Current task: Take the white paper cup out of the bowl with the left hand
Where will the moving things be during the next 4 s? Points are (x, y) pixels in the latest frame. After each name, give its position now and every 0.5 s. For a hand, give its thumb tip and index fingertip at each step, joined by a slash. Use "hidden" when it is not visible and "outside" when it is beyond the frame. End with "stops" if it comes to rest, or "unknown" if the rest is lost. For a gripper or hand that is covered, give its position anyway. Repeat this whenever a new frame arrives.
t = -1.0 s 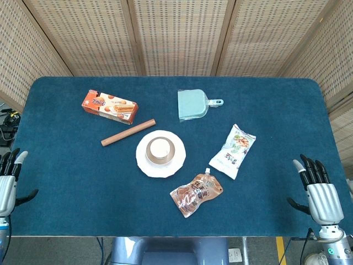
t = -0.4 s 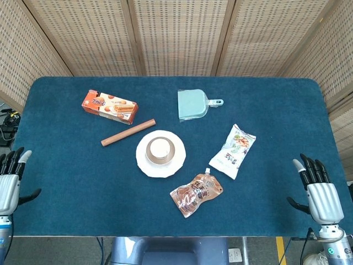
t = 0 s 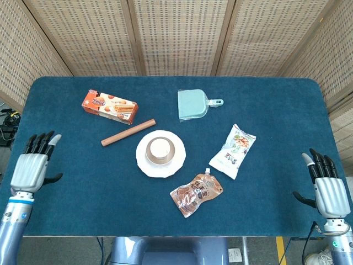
white paper cup: (160, 149) (160, 149) (160, 149) (160, 149) (147, 146) (117, 149) (113, 159) stops
left robot hand: (62, 174)/(60, 136) (117, 157)/(126, 129) (146, 158)/(158, 131) (152, 158)/(162, 136) (139, 153)/(148, 133) (110, 156)/(116, 136) (106, 168)/(114, 146) (98, 173)/(106, 140) (87, 172)/(90, 135)
right robot hand: (293, 193)/(303, 154) (299, 187)/(311, 149) (307, 184)/(323, 146) (311, 183)/(329, 146) (312, 184)/(329, 146) (308, 185)/(323, 147) (303, 187)/(316, 149) (302, 189)/(316, 151) (300, 190)/(313, 152)

